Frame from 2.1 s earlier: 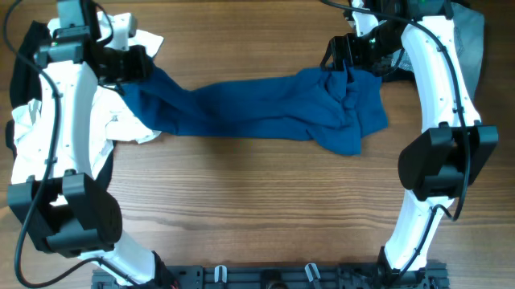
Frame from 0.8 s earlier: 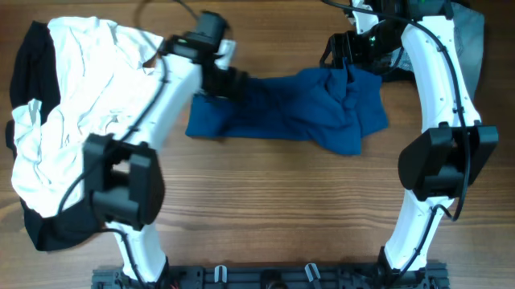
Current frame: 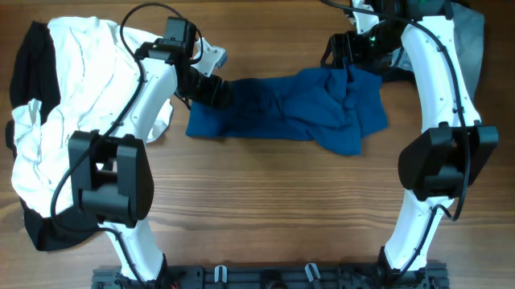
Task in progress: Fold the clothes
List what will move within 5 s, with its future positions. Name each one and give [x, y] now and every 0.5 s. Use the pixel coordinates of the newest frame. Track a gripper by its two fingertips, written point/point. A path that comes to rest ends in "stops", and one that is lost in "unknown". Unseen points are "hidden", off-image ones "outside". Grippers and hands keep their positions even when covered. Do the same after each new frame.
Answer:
blue shirt: [295, 108] [295, 108] [296, 108] [296, 108] [295, 108] [291, 108] [283, 108] [275, 110] [266, 111] stops
robot's left gripper: [204, 91]/[232, 101] [228, 96]/[229, 96] [270, 111]/[296, 127] [232, 85]/[267, 92] [197, 84]/[234, 87] [195, 87]/[232, 90] [189, 87]/[227, 88] [132, 93]/[169, 81] [129, 94]/[166, 82] [129, 93]/[166, 81] [123, 92]/[160, 79]
robot's right gripper: [323, 64]/[354, 62] [323, 64]/[355, 62] [324, 64]/[355, 62] [353, 78]/[389, 85] [351, 99]/[384, 105] [347, 104]/[370, 110] [360, 112]/[361, 113] [356, 88]/[357, 89] [245, 102]/[249, 100] [240, 99]/[270, 92] [247, 121]/[252, 120]

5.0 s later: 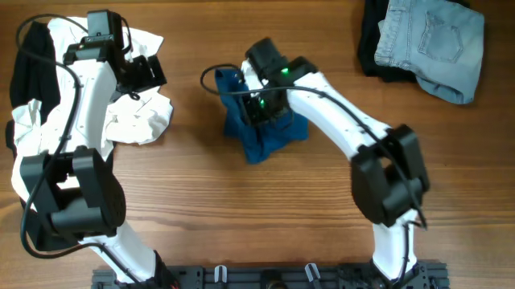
blue shirt: [264, 112] [260, 112] [261, 112] [262, 112] [263, 110] [273, 104] [289, 97] [302, 92] [305, 90] [306, 89] [351, 76]
robot's left gripper: [123, 92]/[160, 79] [90, 99]/[125, 80] [90, 99]/[125, 80] [91, 99]/[126, 80] [92, 99]/[127, 80] [93, 100]/[127, 81] [93, 101]/[128, 82] [88, 101]/[122, 81] [70, 110]/[103, 87] [72, 113]/[105, 90] [72, 114]/[105, 91]
robot's right gripper: [247, 121]/[252, 120] [215, 124]/[227, 117] [234, 98]/[252, 89] [238, 83]/[258, 75] [265, 74]/[290, 70] [290, 106]/[290, 106] [296, 89]/[318, 85] [247, 94]/[283, 83] [249, 93]/[283, 86] [263, 96]/[284, 91] [298, 84]/[300, 84]

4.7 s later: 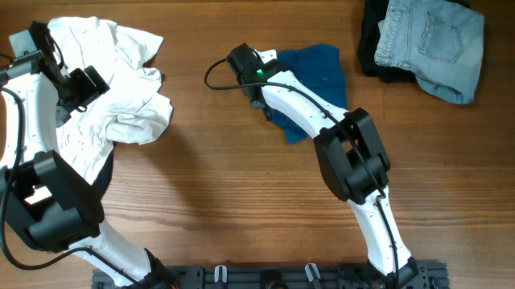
blue shirt: [306, 89] [381, 67] [456, 46] [470, 36] [445, 35] [426, 39] [426, 38] [428, 37] stops
robot's right gripper: [277, 94]/[278, 94] [335, 46]/[337, 46] outside [478, 2]/[480, 2] [391, 15]/[432, 13] outside [406, 23]/[439, 31] outside [498, 19]/outside [371, 125]/[420, 117] [357, 151]/[399, 145]

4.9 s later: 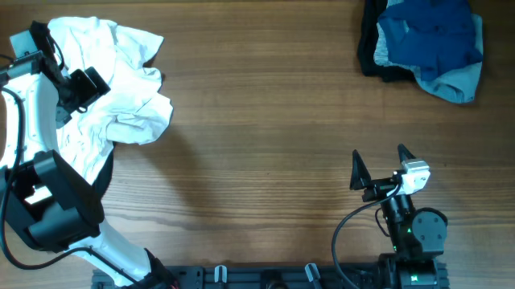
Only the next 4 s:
robot's left gripper: [73, 115]/[106, 92] [73, 115]/[106, 92] [69, 108]/[104, 84] [79, 73]/[131, 58] [112, 136]/[154, 132] [109, 143]/[152, 141] [128, 156]/[165, 150] stops

